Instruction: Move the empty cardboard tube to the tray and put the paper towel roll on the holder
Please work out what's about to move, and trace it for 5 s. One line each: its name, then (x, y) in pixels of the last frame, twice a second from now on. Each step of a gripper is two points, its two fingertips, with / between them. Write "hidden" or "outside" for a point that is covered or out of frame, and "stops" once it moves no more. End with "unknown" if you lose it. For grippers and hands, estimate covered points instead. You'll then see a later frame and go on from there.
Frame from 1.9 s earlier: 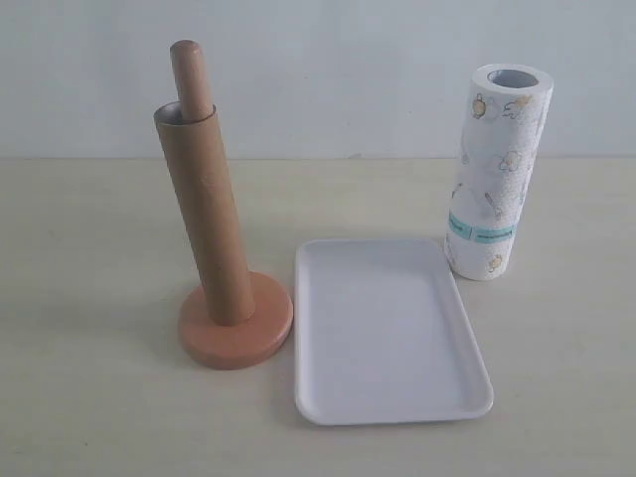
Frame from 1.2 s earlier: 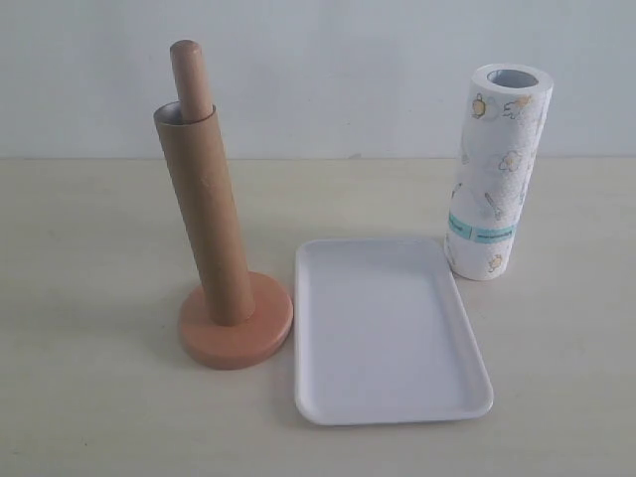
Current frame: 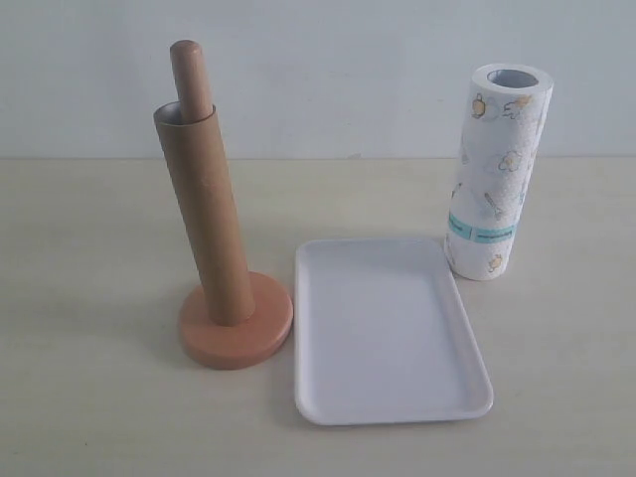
brown cardboard tube: (208, 216) (208, 216) (208, 216) (210, 215) (211, 215) (208, 184) (203, 145) (180, 66) (211, 53) (241, 40) (334, 182)
robot's left gripper: outside outside (107, 193)/(137, 210) (148, 188)/(191, 209) (202, 171)/(242, 191) (203, 151)/(241, 164) (203, 102)/(235, 112) outside outside outside (342, 93)/(395, 123)

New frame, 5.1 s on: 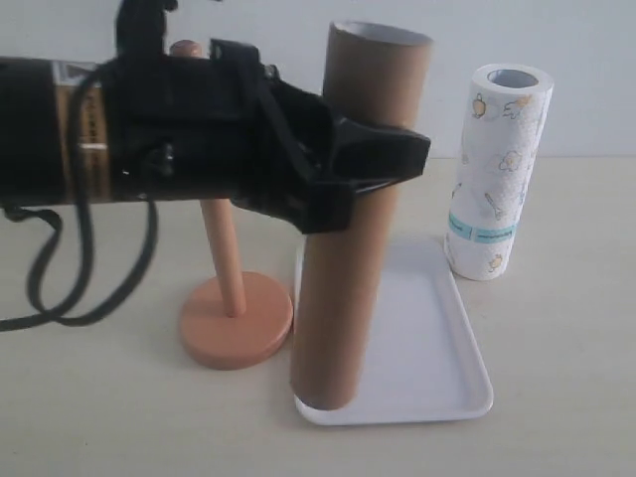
brown cardboard tube: (353, 212) (369, 244) (374, 280) (372, 257) (372, 268) (403, 280) (435, 291) (442, 290) stops
robot's left gripper: (367, 125)/(422, 151) (353, 169)/(405, 157) (354, 210)/(404, 196) (355, 192)/(405, 182) (353, 202)/(402, 192) (348, 207)/(409, 187) (401, 174)/(409, 173) (451, 152)/(457, 152) (243, 184)/(247, 186) outside outside

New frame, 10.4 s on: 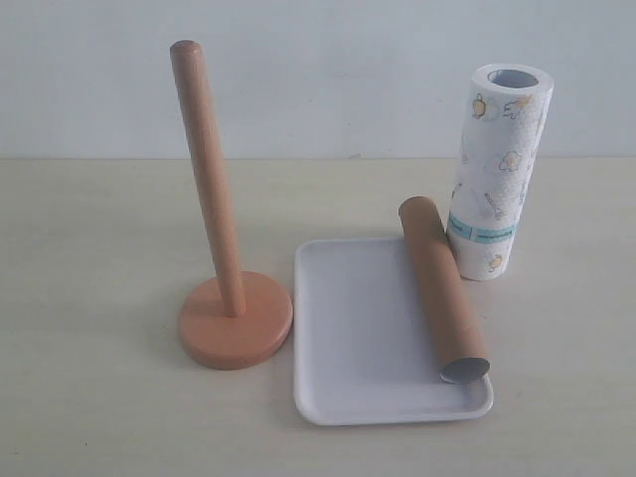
printed white paper towel roll: (496, 171) (496, 171) (496, 171) (496, 171) (496, 171) (496, 171) (496, 171) (507, 167) (518, 150) (551, 97) (510, 81)
robot's right gripper: outside outside (620, 190)/(620, 190) (539, 196)/(548, 193) (479, 183)/(570, 153) (459, 166)/(542, 133) (461, 127)/(526, 116) (483, 116)/(545, 114) (482, 110)/(547, 98) (516, 15)/outside outside

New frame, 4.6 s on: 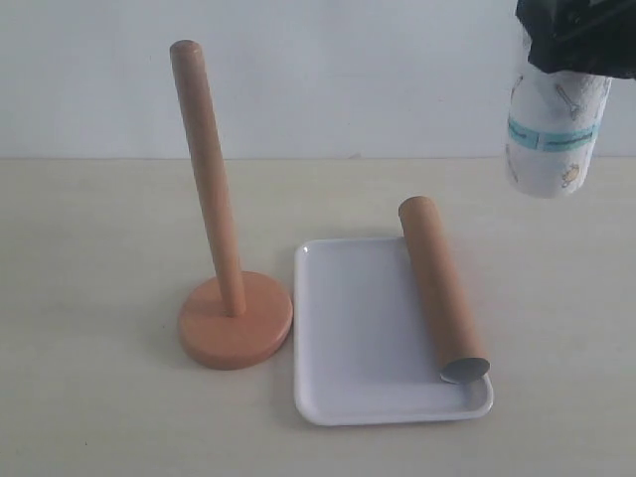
printed white paper towel roll: (558, 84) (498, 80) (378, 57) (258, 35) (187, 31) (189, 55) (171, 71) (190, 92) (219, 116) (225, 145) (226, 176)
robot's right gripper: outside outside outside outside outside outside outside outside (157, 57)/(246, 35) (165, 78)/(250, 60) (171, 133)/(249, 114)

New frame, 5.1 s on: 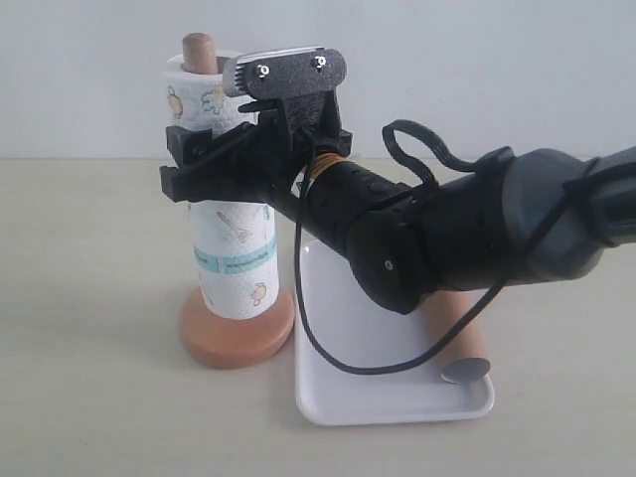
printed white paper towel roll: (226, 183) (226, 187) (227, 200) (230, 215) (227, 216) stops
robot's right gripper: (171, 134)/(249, 116) (172, 140)/(249, 122) (168, 140)/(259, 121) (163, 131)/(265, 114) (163, 135)/(270, 113) (170, 123)/(285, 100) (223, 122)/(305, 93) (297, 163)/(304, 160) (347, 115)/(354, 110) outside outside

